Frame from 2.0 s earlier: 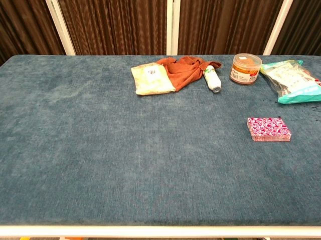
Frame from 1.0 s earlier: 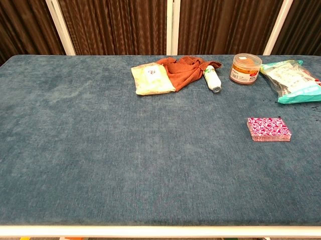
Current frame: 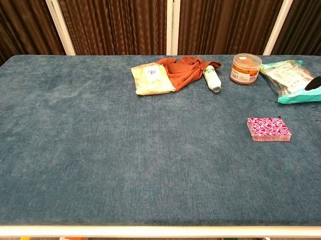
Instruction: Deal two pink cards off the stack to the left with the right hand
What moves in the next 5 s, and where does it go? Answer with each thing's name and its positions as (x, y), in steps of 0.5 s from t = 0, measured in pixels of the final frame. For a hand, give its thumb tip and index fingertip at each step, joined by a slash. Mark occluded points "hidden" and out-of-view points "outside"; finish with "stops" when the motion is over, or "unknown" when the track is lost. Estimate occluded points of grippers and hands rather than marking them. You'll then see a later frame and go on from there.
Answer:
pink patterned card: (269, 127) (269, 127) (269, 127) (269, 127) (269, 127) (269, 126) (269, 126) (270, 124) (262, 117) (232, 105) (211, 114)
right robot hand: (320, 124)/(305, 89) (292, 134)/(271, 102) (278, 137)/(259, 107) (272, 141)/(253, 112) (271, 142)/(255, 117) (270, 138)/(256, 117) (270, 137)/(257, 117) (271, 135)/(259, 115) (263, 129)/(250, 108) (233, 117)/(220, 96) (214, 123)/(200, 103)

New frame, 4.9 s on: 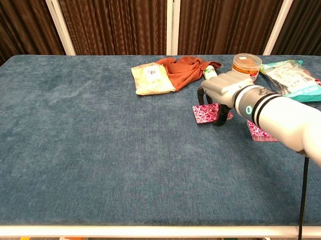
pink patterned card: (268, 128) (268, 128) (268, 128) (268, 128) (268, 128) (267, 128) (265, 125) (247, 120) (223, 138) (220, 148) (221, 148)
right robot hand: (214, 123)/(202, 104) (214, 125)/(196, 97) (258, 132)/(236, 103) (272, 139)/(253, 113) (270, 140)/(255, 118) (268, 139)/(255, 118) (265, 135)/(253, 115) (248, 132)/(234, 110) (225, 151)/(209, 129) (224, 160)/(206, 139) (230, 154)/(209, 132)

